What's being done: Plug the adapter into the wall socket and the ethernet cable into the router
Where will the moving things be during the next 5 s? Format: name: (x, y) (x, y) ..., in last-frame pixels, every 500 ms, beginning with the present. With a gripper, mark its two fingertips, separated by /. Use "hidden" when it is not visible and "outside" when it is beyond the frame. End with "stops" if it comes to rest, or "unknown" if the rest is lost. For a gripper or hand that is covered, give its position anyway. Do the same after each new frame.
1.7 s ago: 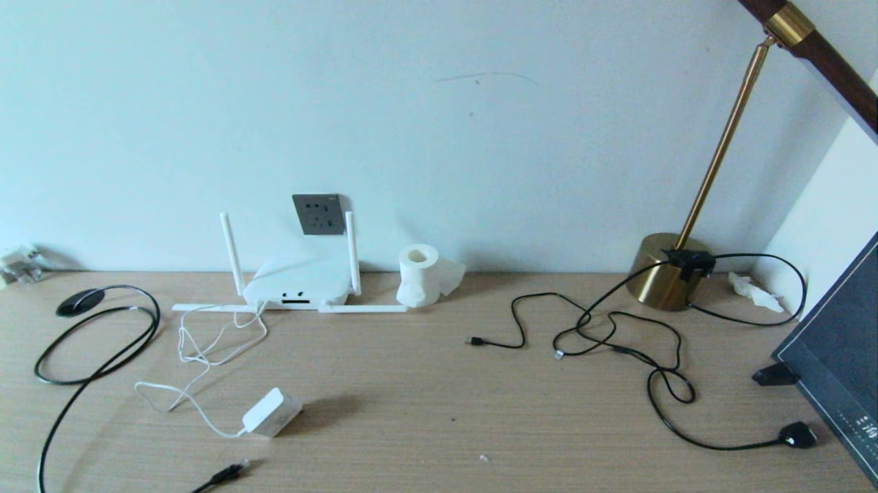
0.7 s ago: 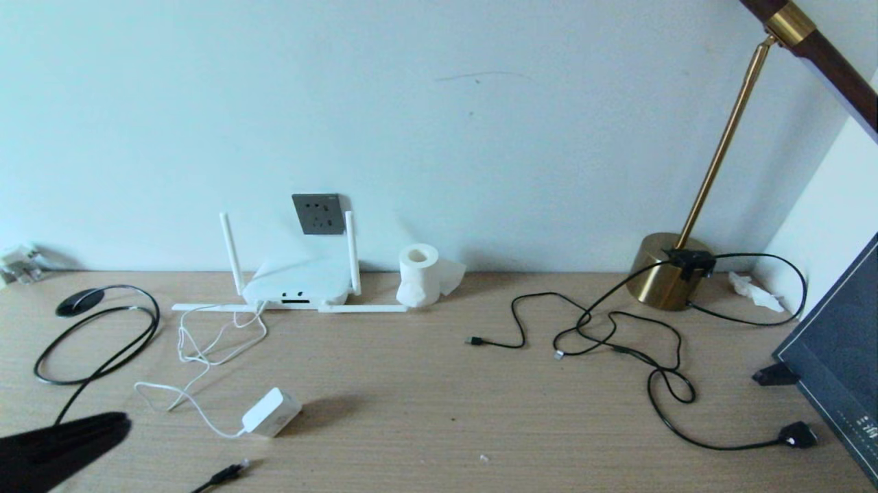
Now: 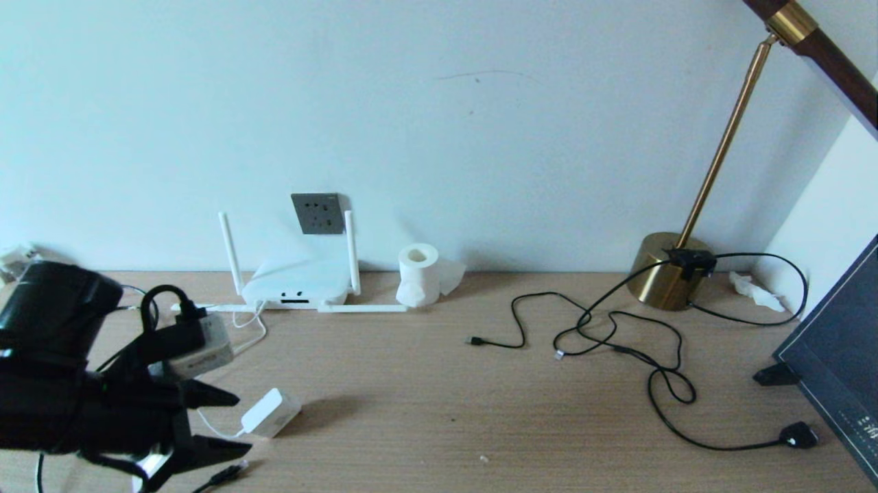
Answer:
white power adapter: (272, 412) (272, 412) (272, 412) (272, 412) (272, 412) (272, 412) (272, 412) (272, 411) (272, 408) (272, 406) (265, 335)
robot's left gripper: (223, 397)/(239, 438) (233, 377)/(244, 435) (244, 379)/(255, 442) (248, 376)/(259, 439) (251, 376)/(263, 439) (254, 374)/(266, 435) (256, 377)/(268, 438) (258, 378)/(269, 438) (258, 379)/(269, 434) (262, 400)/(265, 416) (272, 356)/(278, 370)

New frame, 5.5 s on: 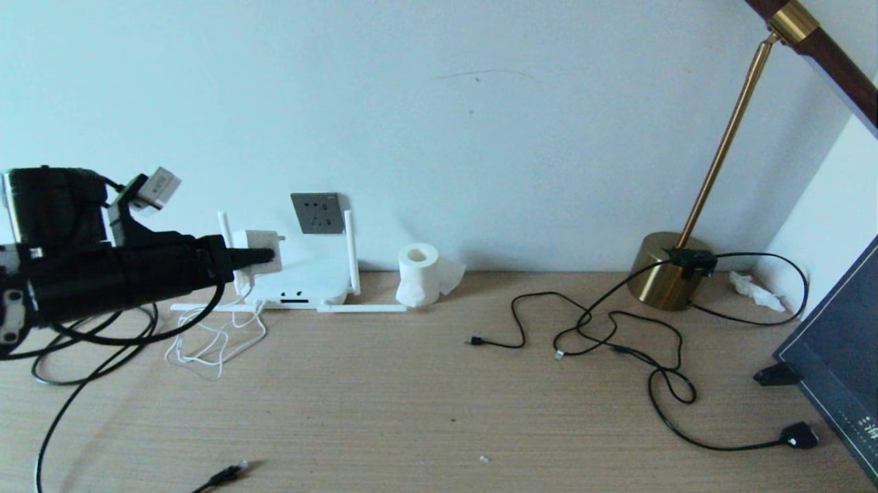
white power adapter: (258, 252) (244, 242) (265, 237) (287, 233) (292, 228) (290, 222) (294, 223) (299, 224) stops
robot's left gripper: (247, 258)/(260, 255) (232, 243)/(248, 240) (265, 228)/(280, 228) (279, 230)/(294, 230) (281, 224)/(296, 224) (286, 220)/(300, 221) (291, 227)/(305, 228) stops

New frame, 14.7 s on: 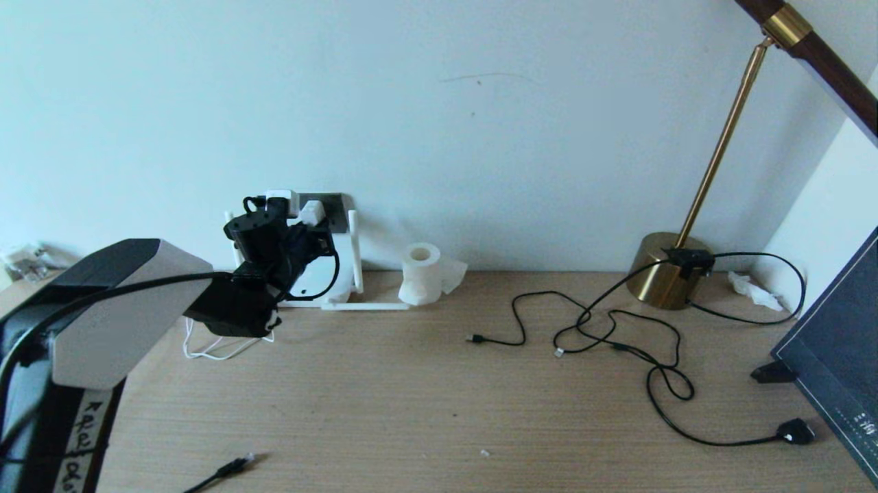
robot's left gripper: (306, 222)/(320, 222) (305, 223)/(319, 223) (294, 223)/(326, 223) (285, 226)/(330, 226) (277, 226)/(330, 230) (216, 193)/(287, 206) (155, 396)/(210, 475) (127, 481)/outside (171, 447)/outside (178, 442)/outside (189, 430)/outside

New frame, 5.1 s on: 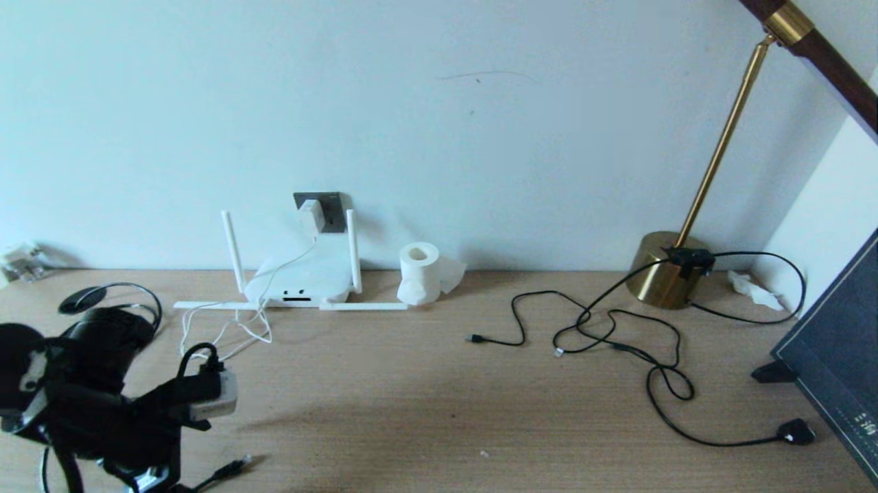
black ethernet cable: (107, 373) (107, 373) (107, 373) (123, 369) (139, 366) (176, 331) (198, 300) (210, 295) (225, 292) (234, 289) (240, 287)
robot's left gripper: (192, 428)/outside (201, 432)/outside (203, 449)/(206, 489) (201, 483)/(201, 486) (227, 405)/(228, 408) (298, 316)/(299, 319) (343, 253)/(344, 255) (361, 243)/(362, 246) (390, 235)/(391, 238) (408, 226)/(409, 229) (423, 224)/(424, 227)
robot's right gripper: outside outside outside outside outside outside (769, 284)/(769, 284) (529, 226)/(543, 228) (452, 214)/(489, 223) (436, 212)/(482, 221) (429, 209)/(477, 219)

